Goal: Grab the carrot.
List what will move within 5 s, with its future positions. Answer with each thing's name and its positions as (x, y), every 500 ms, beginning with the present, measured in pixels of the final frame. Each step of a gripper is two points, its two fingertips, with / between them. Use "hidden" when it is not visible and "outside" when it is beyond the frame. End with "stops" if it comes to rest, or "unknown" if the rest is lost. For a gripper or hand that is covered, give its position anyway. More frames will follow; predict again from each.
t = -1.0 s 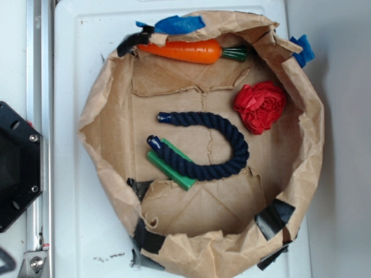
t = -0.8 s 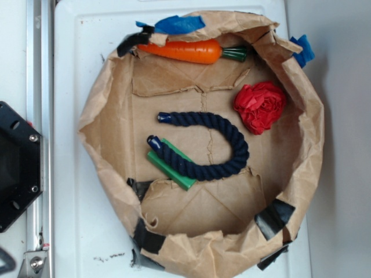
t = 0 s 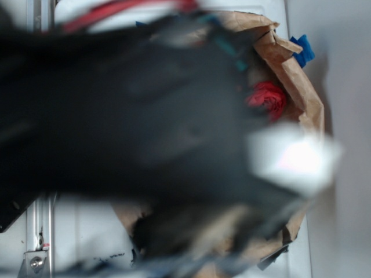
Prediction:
robot's right gripper: (190, 150)/(183, 235) (203, 99)/(177, 167) (203, 98)/(178, 165) (203, 98)/(178, 166) (152, 119)/(124, 179) (134, 126)/(108, 182) (134, 126)/(109, 181) (178, 97)/(154, 155) (213, 87)/(190, 141) (236, 84)/(215, 135) (225, 62)/(205, 113)

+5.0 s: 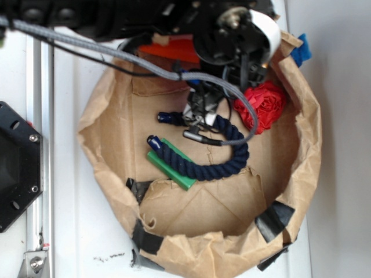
orange toy carrot: (194, 51) (194, 51) (194, 51) (194, 51) (196, 50) (200, 48) (200, 52) (200, 57) (195, 64) (191, 67) (193, 89)
robot's right gripper: (225, 62)/(205, 113) (198, 56)/(181, 107) (187, 59)/(170, 109) (197, 51)/(180, 101) (222, 46)/(205, 95) (226, 41)/(208, 89) (225, 38)/(207, 85) (218, 44)/(198, 89) (212, 54)/(197, 87) (209, 60)/(194, 94) (222, 98)/(207, 136)

